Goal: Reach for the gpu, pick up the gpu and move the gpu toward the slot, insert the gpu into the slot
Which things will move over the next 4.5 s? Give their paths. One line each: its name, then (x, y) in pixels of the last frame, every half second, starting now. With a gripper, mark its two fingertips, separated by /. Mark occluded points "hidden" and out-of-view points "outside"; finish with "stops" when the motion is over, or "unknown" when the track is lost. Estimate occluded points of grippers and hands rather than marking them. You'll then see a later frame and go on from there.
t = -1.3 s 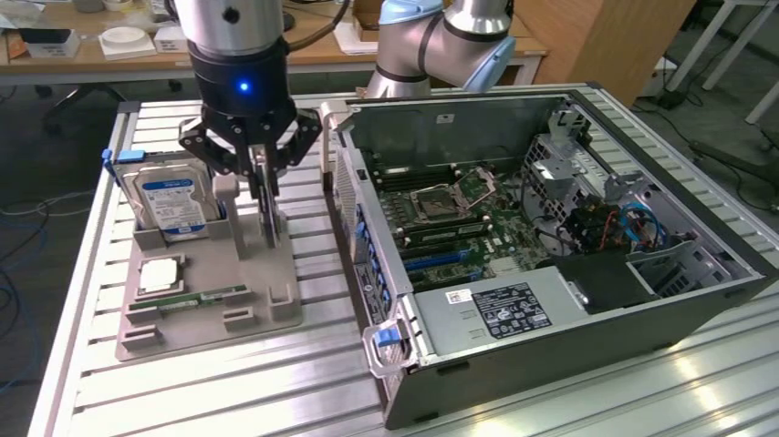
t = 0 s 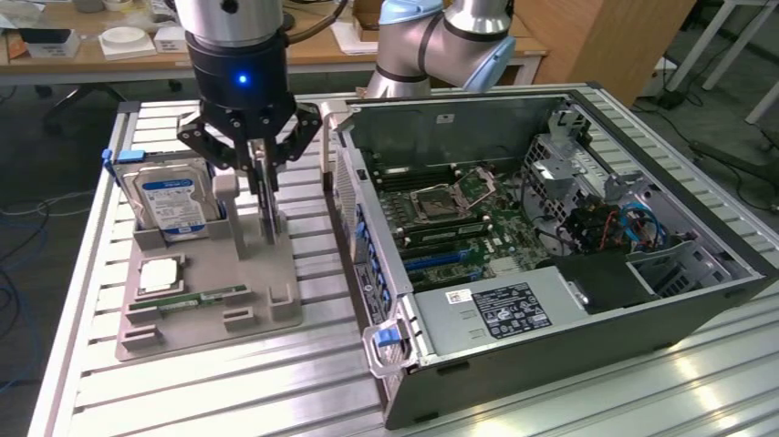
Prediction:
graphics card: (264, 191) (264, 189) (264, 187) (263, 184) (263, 182) (262, 180) (262, 178) (262, 175) stops
gripper: (256, 193)/(273, 191) (256, 191)/(273, 189) (255, 190)/(273, 187) (254, 188)/(273, 185) (254, 185)/(273, 183) (254, 183)/(272, 181) (253, 181)/(271, 179) stops

